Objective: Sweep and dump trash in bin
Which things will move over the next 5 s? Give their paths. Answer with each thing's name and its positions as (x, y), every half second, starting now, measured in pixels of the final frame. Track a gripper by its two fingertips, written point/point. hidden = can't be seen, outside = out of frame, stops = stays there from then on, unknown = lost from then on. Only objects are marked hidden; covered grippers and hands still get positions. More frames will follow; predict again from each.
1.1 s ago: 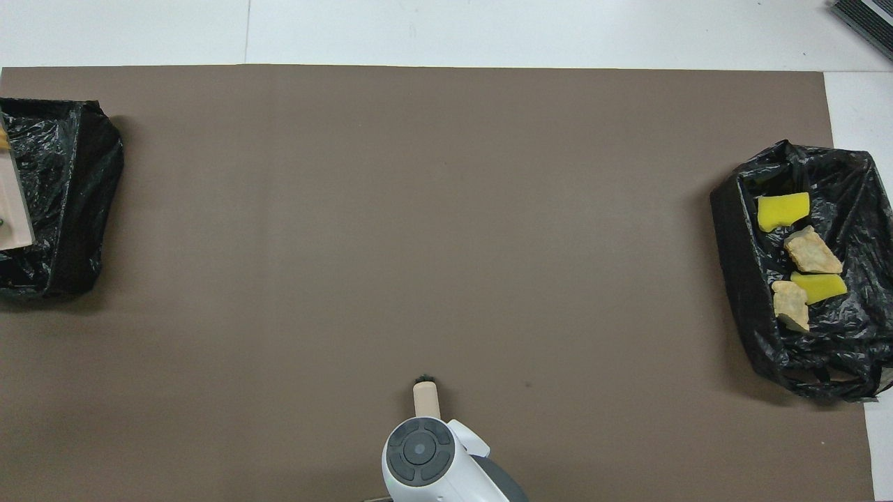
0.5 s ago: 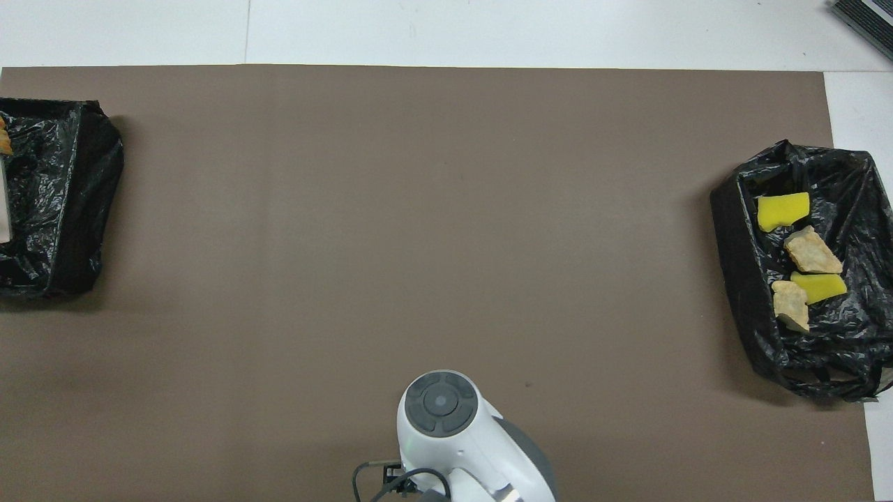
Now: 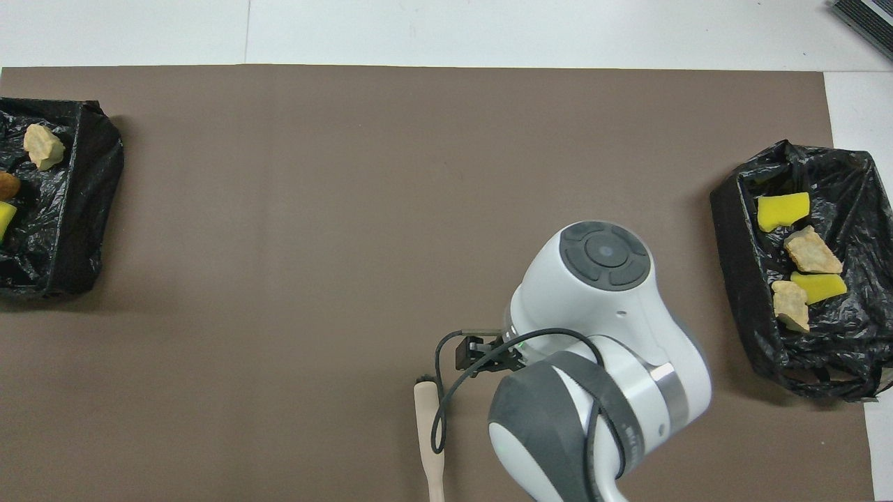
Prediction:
beige dustpan: hidden (11, 188) (95, 198) (286, 210) (348, 214) (384, 225) (417, 236) stops
orange-brown nugget: (3, 185) (22, 198) hidden (22, 198) (22, 198) (22, 198) (22, 198) (22, 198) hidden (22, 198) (22, 198)
robot's left gripper: outside outside (17, 212)/(17, 190) (231, 270)/(220, 255) (387, 305)/(369, 299) (422, 304)/(404, 302) (428, 303)/(398, 302) (384, 264)/(328, 262) (195, 211)/(129, 198) (94, 239)/(18, 220) (87, 247)/(10, 228)
robot's right gripper: (553, 356)/(492, 353) (628, 299)/(569, 305) (709, 271)/(648, 272) (839, 257)/(770, 245) outside/(844, 259) outside/(850, 262) (863, 259)/(785, 254) (841, 259)/(765, 256) (881, 261)/(801, 258) outside/(813, 267) outside/(818, 271)

